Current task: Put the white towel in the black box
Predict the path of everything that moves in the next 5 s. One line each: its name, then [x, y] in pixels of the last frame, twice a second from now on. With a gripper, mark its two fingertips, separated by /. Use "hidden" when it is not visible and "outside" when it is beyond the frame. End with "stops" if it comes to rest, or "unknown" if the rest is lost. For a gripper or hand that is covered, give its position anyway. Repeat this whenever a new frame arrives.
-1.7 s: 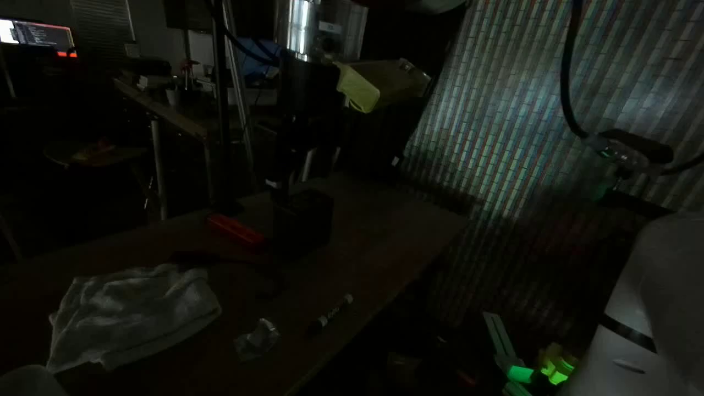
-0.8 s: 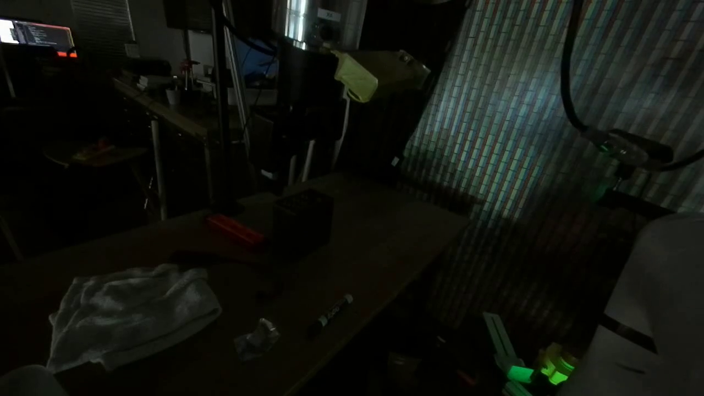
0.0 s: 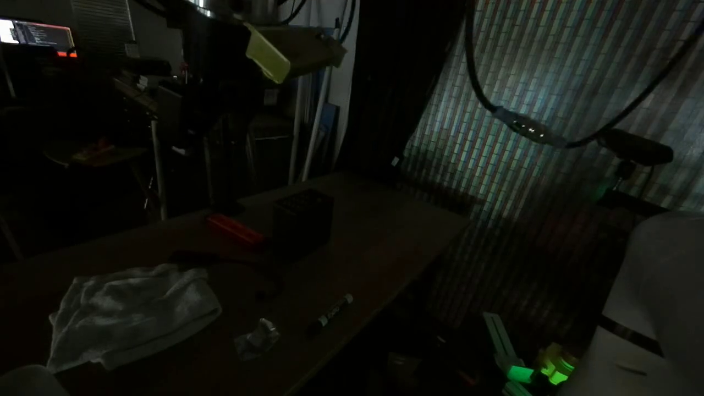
white towel: [132, 315] [132, 315] [132, 315] [132, 315] [132, 317] [132, 323] [134, 324] [163, 283] [232, 199] [267, 202] [301, 205]
gripper: [237, 141]/[193, 167] [175, 162]/[131, 190] [146, 206]/[103, 238] [137, 258]/[96, 293] [147, 301]/[110, 338] [134, 317]/[112, 337] [121, 323]/[114, 329] [147, 262]/[139, 266] [236, 173]/[230, 175] [295, 156]/[290, 158] [299, 190]/[295, 192]

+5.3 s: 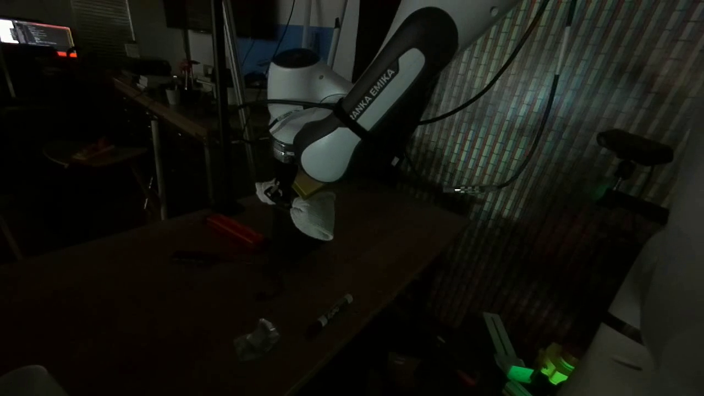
white towel: [300, 209] [296, 207] [292, 211] [292, 211] [292, 210] [292, 211] [290, 209] [284, 206] [276, 208] [268, 211] [257, 212]
black box: [301, 222] [296, 225] [292, 227] [292, 227] [292, 227] [292, 227] [289, 228] [283, 230] [276, 233] [267, 236] [257, 240]
black cable: [257, 275] [257, 275] [257, 275] [257, 275] [257, 275] [257, 275] [257, 275] [257, 276] [253, 282] [245, 290] [234, 298]
gripper: [294, 206]/[289, 209] [286, 209]/[281, 212] [289, 186]/[268, 197] [289, 146]/[265, 161] [285, 158]/[279, 163] [284, 188]/[284, 188] [287, 208]/[287, 208] [279, 219]/[279, 219] [270, 226]/[270, 226] [262, 232]/[261, 232] [251, 237]/[251, 237]

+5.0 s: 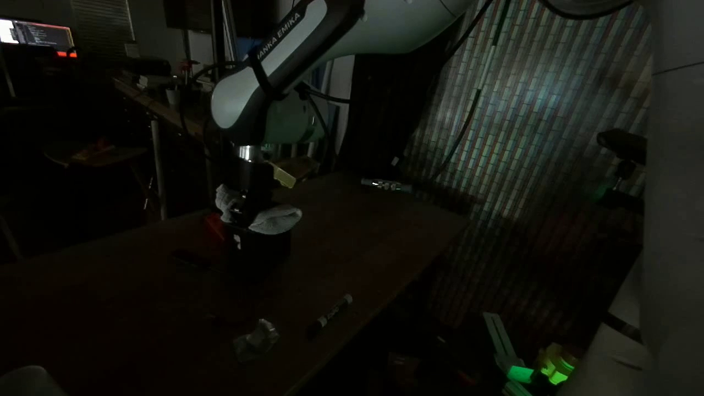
white towel: [257, 212] [249, 214] [249, 215] [249, 215] [249, 215] [249, 215] [243, 215] [243, 215] [244, 215] [252, 216] [252, 216]
black cable: [234, 298] [232, 299] [232, 299] [232, 299] [232, 299] [232, 299] [222, 307] stops
gripper: [251, 237]/[251, 237] [243, 218]/[243, 218] [260, 198]/[260, 198] [256, 189]/[256, 190] [255, 182]/[255, 182] [253, 203]/[253, 203] [256, 242]/[256, 242] [257, 247]/[257, 248] [259, 245]/[259, 245] [265, 227]/[264, 227] [268, 207]/[268, 207]

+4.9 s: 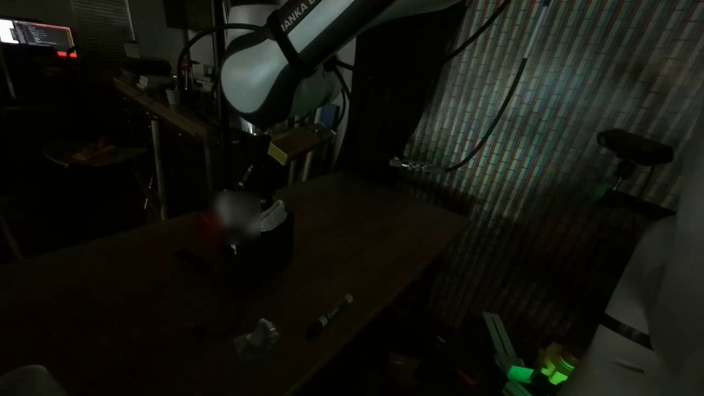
gripper: [268, 209]/[267, 209] [278, 198]/[278, 199] [286, 206]/[286, 207] [284, 211]/[284, 211] [277, 209]/[276, 209] [263, 206]/[263, 206] [262, 206]/[262, 206] [268, 205]/[267, 205] [279, 220]/[279, 220] [284, 224]/[284, 225] [282, 227]/[282, 227]

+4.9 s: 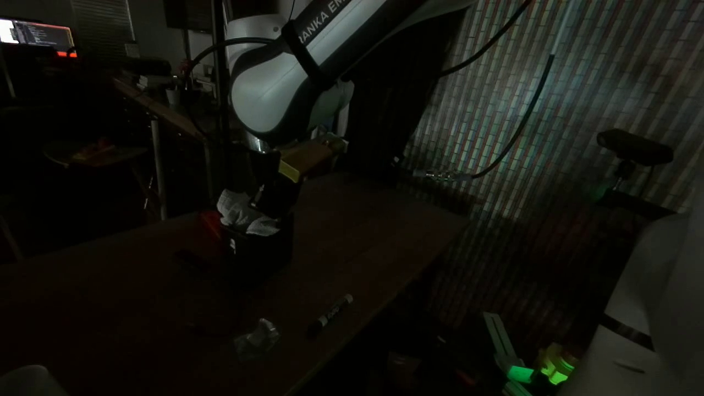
white towel: [249, 219] [250, 219] [249, 219] [247, 220] [245, 221] [241, 226] [238, 229] [240, 229] [240, 226] stops
black box: [257, 243] [257, 243] [257, 243] [257, 243] [255, 244] [248, 249] stops
black cable: [221, 309] [221, 309] [221, 309] [221, 309] [217, 311] [201, 318] [189, 323] stops
gripper: [283, 227]/[283, 227] [275, 225]/[275, 225] [265, 220]/[265, 220] [263, 221]/[262, 221] [259, 232]/[259, 232] [253, 258]/[253, 258] [253, 258]/[253, 258] [263, 233]/[263, 233] [260, 203]/[260, 203] [235, 170]/[235, 170] [218, 176]/[217, 176]

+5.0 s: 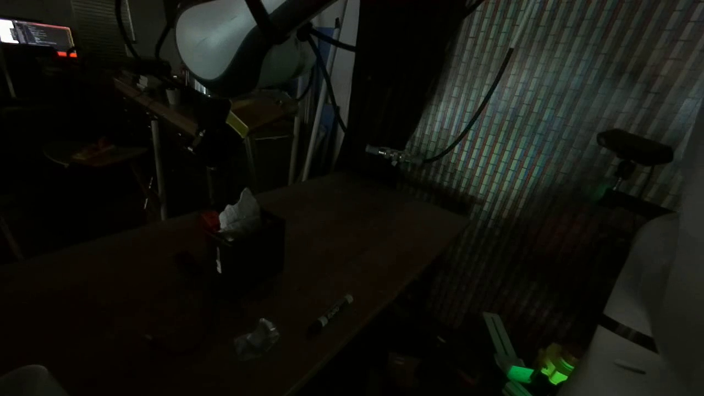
white towel: [241, 222] [241, 222] [241, 222] [241, 222] [241, 222] [242, 224] [245, 226] [246, 229] [245, 232] [244, 235] [243, 238]
gripper: [218, 176]/[217, 176] [222, 197]/[221, 197] [234, 207]/[233, 208] [239, 211]/[238, 211] [236, 203]/[236, 203] [241, 213]/[241, 213] [243, 222]/[242, 222] [242, 233]/[242, 233] [241, 239]/[241, 239] [238, 237]/[238, 237] [234, 233]/[234, 234]

